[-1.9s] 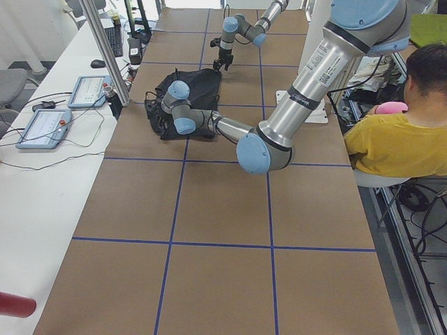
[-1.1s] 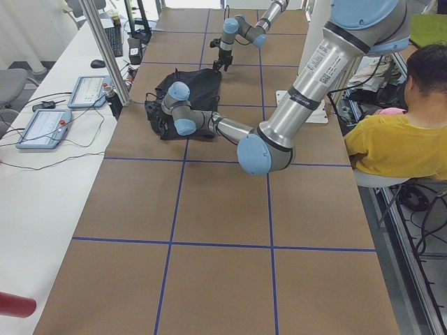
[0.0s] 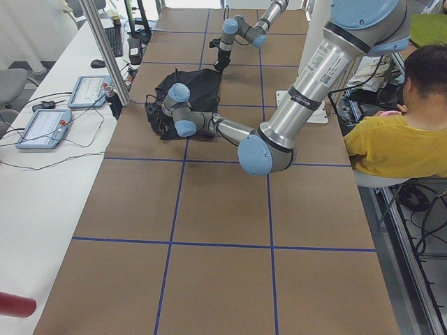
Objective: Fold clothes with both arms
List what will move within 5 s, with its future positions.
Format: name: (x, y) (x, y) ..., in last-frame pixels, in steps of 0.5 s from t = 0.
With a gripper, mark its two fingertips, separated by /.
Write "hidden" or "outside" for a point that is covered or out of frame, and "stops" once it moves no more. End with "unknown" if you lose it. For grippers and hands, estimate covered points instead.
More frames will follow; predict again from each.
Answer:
black shirt: (189, 103) (193, 101) (197, 99) (205, 97) (216, 95) (225, 94) stops
robot's left gripper: (160, 130)/(159, 123) (160, 130)/(159, 123) (160, 130)/(159, 123) (163, 127)/(162, 120) (170, 117)/(169, 109) (188, 110)/(186, 102) (213, 119)/(210, 111) (217, 128)/(214, 120) (219, 131)/(216, 123) stops
robot's right gripper: (220, 74)/(221, 74) (220, 72)/(220, 72) (226, 64)/(226, 64) (249, 65)/(249, 64) (275, 70)/(275, 69) (281, 72)/(286, 68) (263, 64)/(274, 58) (257, 63)/(268, 58) stops

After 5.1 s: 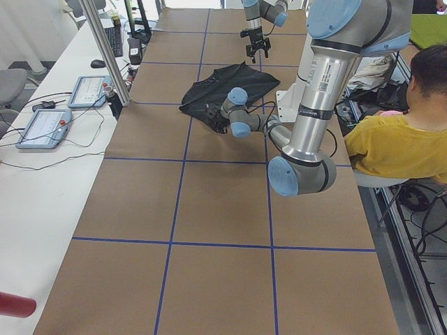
black shirt: (225, 94) (225, 94) (220, 94) (207, 97) (199, 100) stops
robot's left gripper: (217, 132)/(215, 126) (213, 128)/(213, 128) (182, 117)/(182, 117) (150, 108)/(150, 108) (144, 104)/(144, 103) (141, 102)/(143, 91) (159, 111)/(160, 99) (175, 118)/(176, 106) (178, 122)/(179, 109) stops
robot's right gripper: (256, 63)/(267, 58) (256, 63)/(267, 58) (251, 61)/(263, 57) (243, 56)/(255, 53) (240, 58)/(251, 55) (242, 66)/(252, 63) (249, 74)/(254, 68) (253, 83)/(251, 76) (249, 87)/(246, 82) (247, 88)/(244, 83) (246, 87)/(245, 86)

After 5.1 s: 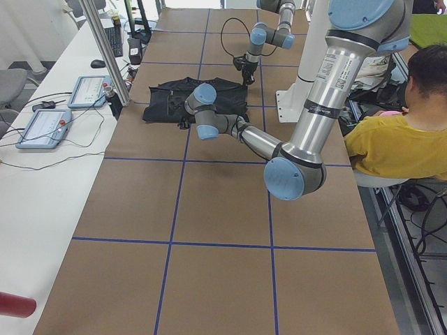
black shirt: (197, 100) (202, 99) (207, 98) (207, 98) (207, 98) (207, 98) (207, 98) (207, 97) (207, 97) (210, 96) (211, 96)
robot's left gripper: (180, 125)/(180, 112) (180, 125)/(180, 112) (180, 124)/(180, 111) (180, 124)/(180, 111) (181, 123)/(180, 110) (181, 123)/(181, 110) (182, 123)/(182, 110) (182, 124)/(182, 111) (192, 114)/(190, 101) (222, 104)/(218, 92) (243, 113)/(238, 103)
robot's right gripper: (246, 87)/(245, 87) (246, 81)/(246, 81) (253, 80)/(253, 80) (253, 80)/(253, 75) (243, 79)/(250, 74) (238, 82)/(247, 79) (238, 82)/(243, 80) (240, 81)/(240, 81) (242, 79)/(242, 78) (245, 77)/(246, 77) (246, 77)/(246, 77)

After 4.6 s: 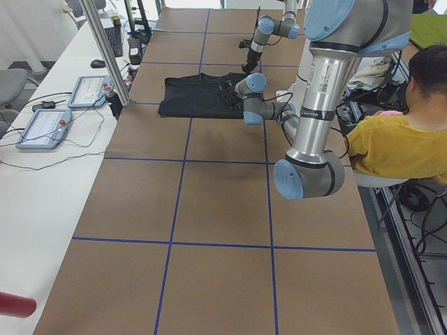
black shirt: (211, 96) (211, 96) (211, 96) (211, 96) (211, 96) (211, 96) (212, 95) (211, 94) (207, 93) (200, 92) (194, 92)
robot's left gripper: (227, 105)/(223, 93) (246, 114)/(241, 105) (256, 118)/(251, 109) (259, 118)/(255, 110) (261, 118)/(257, 110) (262, 117)/(259, 111) (261, 114)/(260, 113) (262, 103)/(262, 102) (245, 84)/(245, 84) (203, 83)/(203, 82) (170, 100)/(170, 99)
robot's right gripper: (245, 77)/(246, 77) (246, 77)/(246, 77) (246, 77)/(246, 76) (246, 76)/(246, 76) (246, 76)/(246, 76) (246, 76)/(247, 76) (247, 76)/(247, 76) (249, 73)/(249, 73) (245, 63)/(245, 63) (215, 61)/(216, 61) (189, 70)/(190, 69)

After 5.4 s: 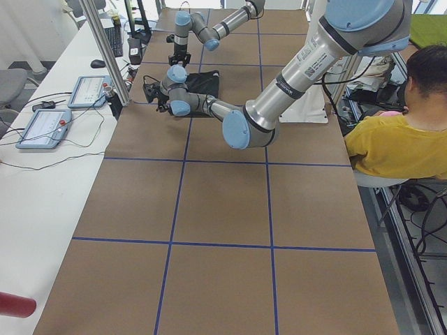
robot's left gripper: (157, 110)/(153, 98) (157, 105)/(152, 89) (157, 100)/(154, 89) (160, 113)/(158, 96) (162, 116)/(160, 98) (163, 116)/(160, 99) (163, 117)/(160, 100) (163, 114)/(161, 97) (166, 110)/(163, 93) stops
robot's right gripper: (175, 71)/(184, 69) (175, 66)/(187, 64) (189, 74)/(200, 71) (197, 87)/(208, 83) (196, 94)/(202, 91) (201, 95)/(201, 95) (197, 93)/(197, 93) (188, 90)/(188, 90) (169, 83)/(169, 83) (164, 82)/(164, 82) (182, 96)/(182, 96)

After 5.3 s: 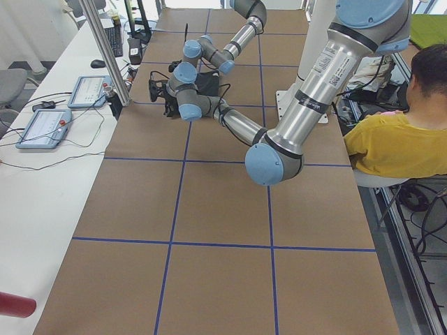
robot's left gripper: (166, 113)/(163, 95) (166, 113)/(164, 96) (167, 112)/(165, 94) (168, 110)/(166, 92) (169, 108)/(166, 90) (168, 105)/(166, 87) (169, 102)/(166, 84) (169, 103)/(167, 85) (167, 119)/(172, 103) (162, 154)/(174, 140) (162, 192)/(178, 176)
robot's right gripper: (185, 98)/(185, 98) (177, 99)/(177, 99) (163, 94)/(163, 94) (166, 83)/(166, 83) (186, 80)/(186, 80) (183, 78)/(183, 78) (175, 76)/(175, 76) (168, 63)/(168, 63) (184, 51)/(186, 49) (203, 31)/(206, 26) (220, 15)/(221, 9)

